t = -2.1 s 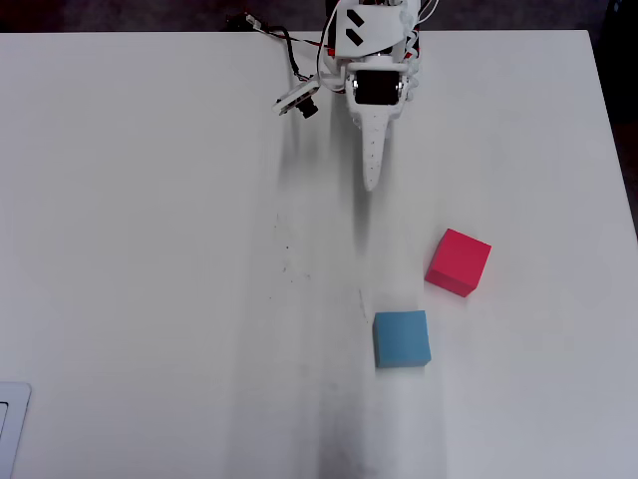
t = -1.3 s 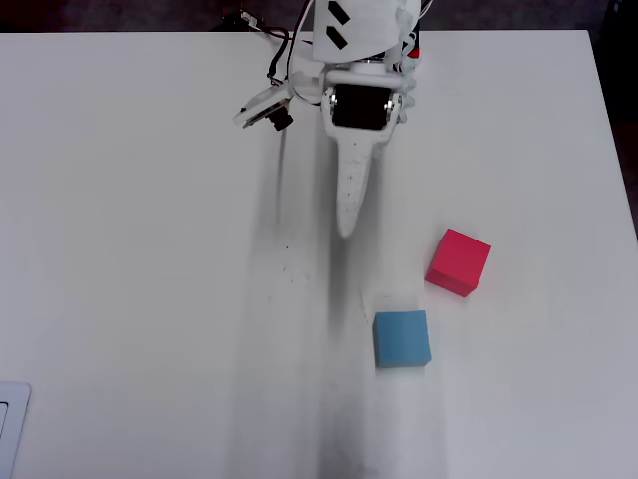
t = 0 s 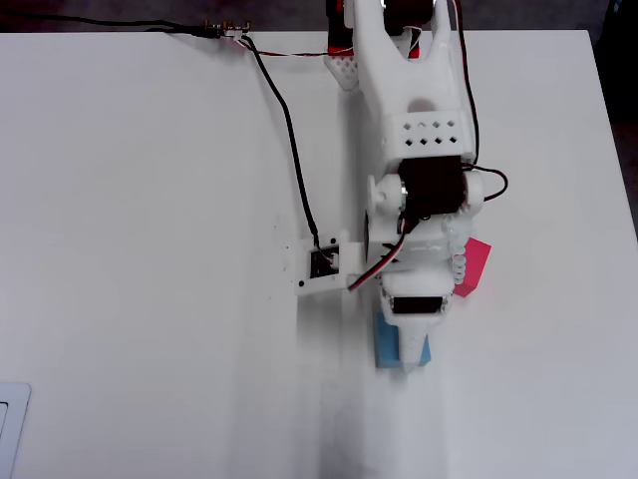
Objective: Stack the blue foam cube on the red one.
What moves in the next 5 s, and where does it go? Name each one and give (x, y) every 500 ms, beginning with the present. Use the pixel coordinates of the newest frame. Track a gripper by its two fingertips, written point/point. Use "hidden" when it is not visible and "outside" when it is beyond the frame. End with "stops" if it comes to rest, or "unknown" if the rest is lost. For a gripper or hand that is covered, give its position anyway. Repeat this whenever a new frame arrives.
blue foam cube: (402, 339) (402, 337) (406, 319) (423, 280) (455, 241) (464, 247) (463, 249) (461, 252) stops
white robot gripper: (409, 373)/(403, 315) (408, 367)/(402, 315) (412, 345)/(406, 299) (430, 304)/(421, 259) (466, 261)/(451, 221) (476, 263)/(458, 224) (470, 248)/(452, 209) (464, 232)/(446, 194) (457, 214)/(437, 179) (442, 186)/(420, 165) (437, 176)/(415, 163)

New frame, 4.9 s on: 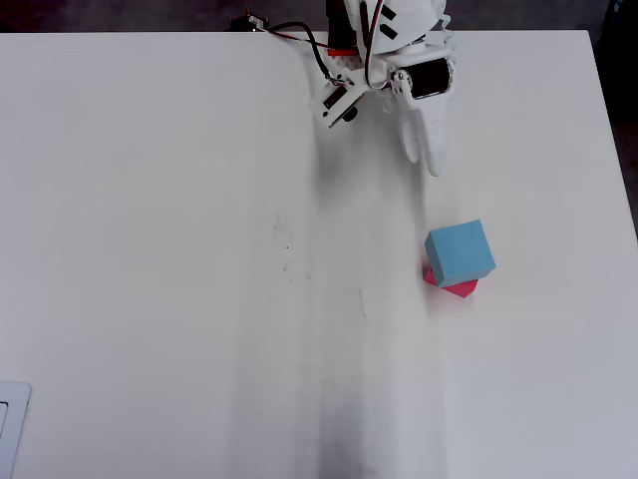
white robot gripper: (437, 176)/(415, 163) (437, 177)/(416, 166) (437, 180)/(417, 170) (439, 180)/(418, 171) (440, 185)/(418, 177) stops

